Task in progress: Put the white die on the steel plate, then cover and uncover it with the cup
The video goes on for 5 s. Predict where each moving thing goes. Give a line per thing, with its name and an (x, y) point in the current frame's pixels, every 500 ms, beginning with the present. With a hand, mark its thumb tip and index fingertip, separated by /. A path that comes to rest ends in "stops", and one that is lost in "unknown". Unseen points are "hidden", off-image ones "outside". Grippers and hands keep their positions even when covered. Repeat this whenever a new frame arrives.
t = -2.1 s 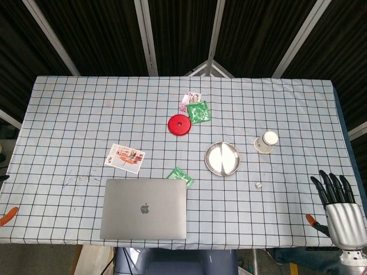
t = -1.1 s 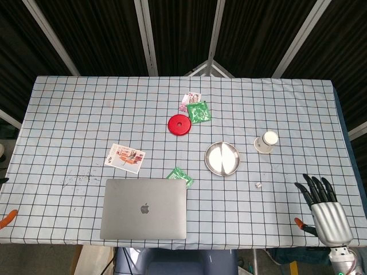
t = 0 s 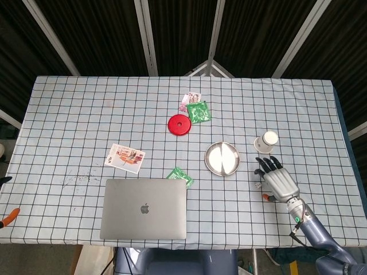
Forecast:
white die: (259, 185) (259, 185) (259, 185) (259, 185) (259, 185) (256, 183) (242, 178) (217, 169) (213, 156) (220, 157) (220, 158)
left robot hand: (18, 209)/(11, 178) (21, 209)/(14, 178) (24, 209)/(17, 178) (26, 209)/(20, 178) (26, 209)/(21, 178) (26, 209)/(22, 178) (25, 209)/(20, 178) (22, 209)/(15, 177) (17, 209)/(10, 178) stops
right robot hand: (264, 195)/(255, 172) (263, 193)/(255, 175) (260, 191)/(253, 178) (259, 190)/(255, 180) (260, 188)/(258, 182) (258, 187)/(255, 181) (243, 180)/(241, 175) (218, 172)/(216, 166) (216, 159)/(213, 153) (221, 160)/(219, 154) (223, 163)/(219, 155)

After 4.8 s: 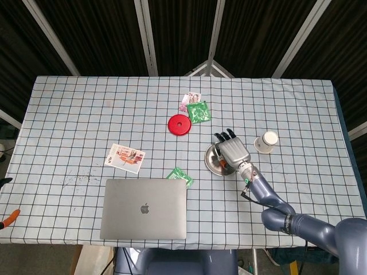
white paper cup: (266, 143) (266, 143) (266, 143) (266, 143) (266, 143) (266, 143) (266, 143) (266, 143) (267, 144) (264, 143) (249, 146)
left robot hand: (19, 210)/(12, 179) (18, 209)/(11, 178) (19, 210)/(11, 178) (20, 210)/(13, 178) (21, 210)/(15, 178) (23, 210)/(17, 178) (25, 211)/(19, 179) stops
right robot hand: (221, 161)/(219, 155) (226, 167)/(218, 154) (234, 158)/(224, 126) (260, 153)/(254, 121) (266, 153)/(261, 123) (267, 150)/(263, 123) (268, 148)/(265, 128) (268, 146)/(265, 131) (269, 147)/(267, 132) (267, 147)/(264, 132) (252, 150)/(247, 135)

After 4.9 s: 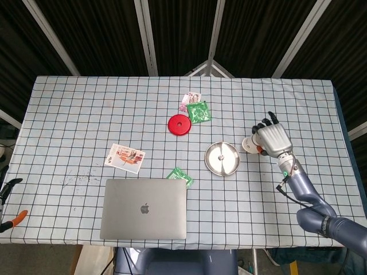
white paper cup: (255, 143) (225, 155) (218, 155) (219, 156) (221, 155) (220, 154) (218, 148) (230, 148) (222, 155) (218, 155) (225, 150)
round steel plate: (222, 159) (222, 159) (222, 159) (222, 159) (222, 159) (222, 158) (220, 156) (224, 151) (222, 156) (221, 158) (225, 156)
right robot hand: (257, 147)/(254, 132) (228, 160)/(220, 146) (221, 160)/(213, 146) (222, 161)/(215, 147) (224, 161)/(216, 147) (222, 159)/(215, 145) (221, 153)/(214, 140) (232, 154)/(226, 139) (225, 160)/(217, 146) (221, 159)/(214, 146) (228, 154)/(222, 141)

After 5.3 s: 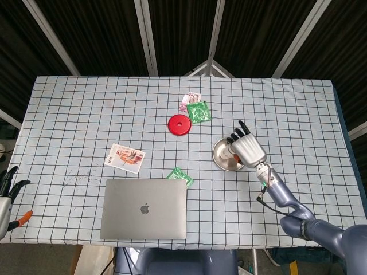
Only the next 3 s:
white paper cup: (232, 150) (223, 158) (227, 151) (267, 133) (272, 141) (268, 147) (268, 147)
right robot hand: (235, 155)/(229, 142) (224, 167)/(216, 153) (224, 158)/(218, 145) (263, 139)/(261, 125) (270, 146)/(269, 132) (268, 154)/(268, 137) (267, 156)/(269, 125)

